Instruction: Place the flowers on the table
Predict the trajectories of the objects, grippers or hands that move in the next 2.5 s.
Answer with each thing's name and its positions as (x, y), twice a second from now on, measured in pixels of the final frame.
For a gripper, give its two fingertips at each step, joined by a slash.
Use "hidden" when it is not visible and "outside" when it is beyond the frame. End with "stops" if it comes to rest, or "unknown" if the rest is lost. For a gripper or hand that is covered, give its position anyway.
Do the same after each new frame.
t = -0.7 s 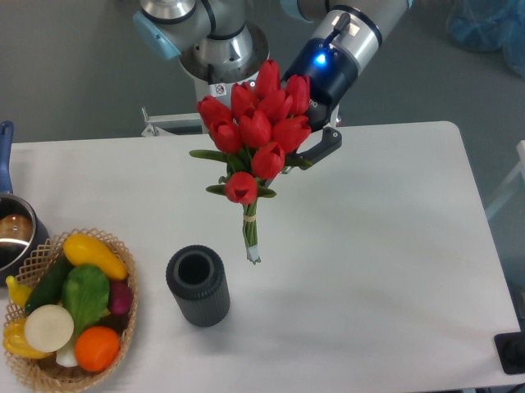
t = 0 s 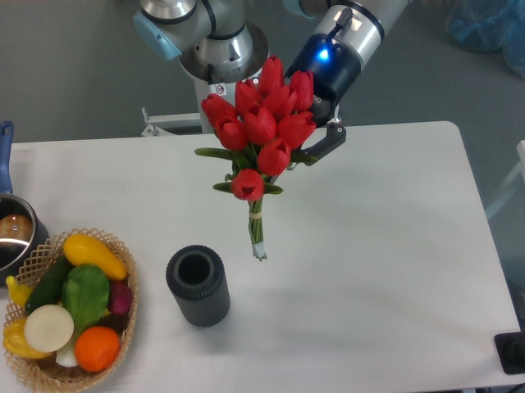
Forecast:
red tulip bouquet: (259, 142) (267, 148) (302, 170) (322, 196) (310, 231) (292, 273)
gripper: (271, 181)/(242, 163) (280, 184)/(251, 169) (323, 196)/(295, 187) (348, 193)/(321, 186) (338, 204)/(312, 196) (330, 226)/(306, 217)

